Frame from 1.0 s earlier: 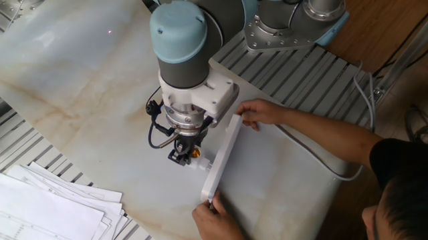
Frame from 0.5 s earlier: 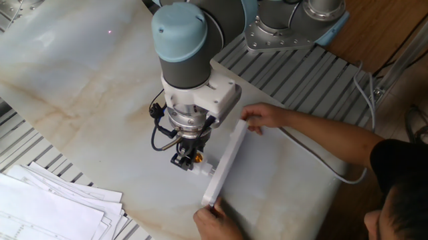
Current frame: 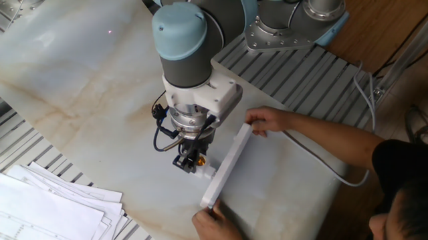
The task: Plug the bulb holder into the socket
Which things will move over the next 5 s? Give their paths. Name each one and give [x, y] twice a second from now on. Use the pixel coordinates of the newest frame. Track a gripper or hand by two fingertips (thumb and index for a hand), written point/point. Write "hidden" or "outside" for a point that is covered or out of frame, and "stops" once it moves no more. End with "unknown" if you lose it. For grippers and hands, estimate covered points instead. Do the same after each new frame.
gripper: [209, 169]/[208, 169] [209, 166]/[208, 166] [207, 161]/[207, 162] [208, 160]/[208, 161] [209, 161]/[208, 161] [214, 166]/[214, 166] [212, 165]/[212, 165] [213, 166]/[213, 167] [215, 170]/[215, 170] [220, 159]/[206, 176] [209, 143]/[193, 162]

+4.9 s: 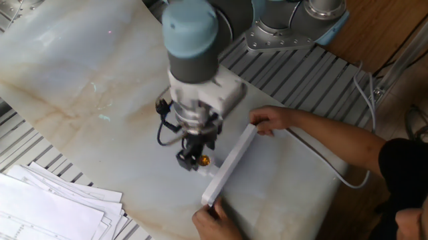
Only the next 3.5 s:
white power strip: [229, 165] [228, 168] [227, 175] [223, 174] [207, 161] stops
white bulb holder: [206, 166] [207, 166] [218, 175] [211, 173] [183, 153] stops
hand on the left: [219, 197]/[207, 206] [218, 210]/[204, 208] [223, 221]/[207, 215] [216, 219]/[203, 213] [219, 227]/[213, 234] outside outside outside
hand on the right: [257, 127]/[250, 123] [259, 135]/[250, 125] [257, 143]/[245, 131] [255, 143]/[244, 131] [243, 127]/[241, 124] stops
gripper: [213, 148]/[197, 167] [187, 132]/[183, 135] [180, 108]/[180, 108] [185, 103]/[185, 102] [198, 97]/[198, 96] [203, 97]/[203, 96] stops

